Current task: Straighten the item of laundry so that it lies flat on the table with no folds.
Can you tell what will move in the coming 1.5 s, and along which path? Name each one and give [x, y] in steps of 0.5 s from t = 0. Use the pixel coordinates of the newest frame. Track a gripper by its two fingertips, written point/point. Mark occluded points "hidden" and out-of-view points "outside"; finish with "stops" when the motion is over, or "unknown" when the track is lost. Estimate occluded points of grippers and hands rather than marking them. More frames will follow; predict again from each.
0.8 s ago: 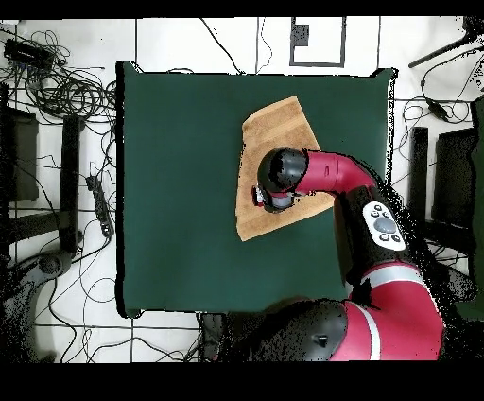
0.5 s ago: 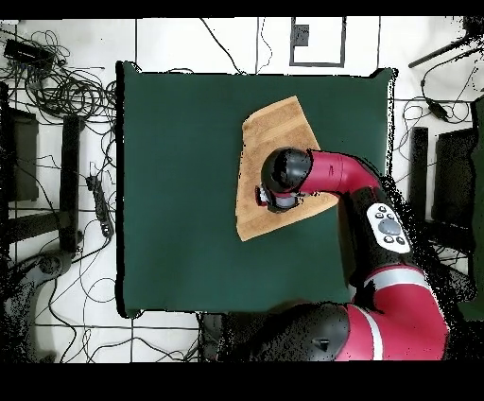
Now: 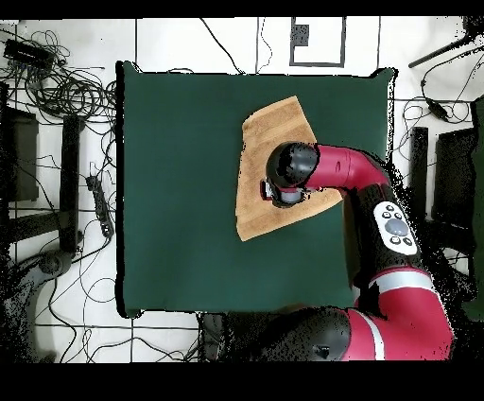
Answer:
gripper: [272, 200]/[286, 199] [272, 198]/[287, 197] [265, 180]/[280, 179] [252, 167]/[267, 166]

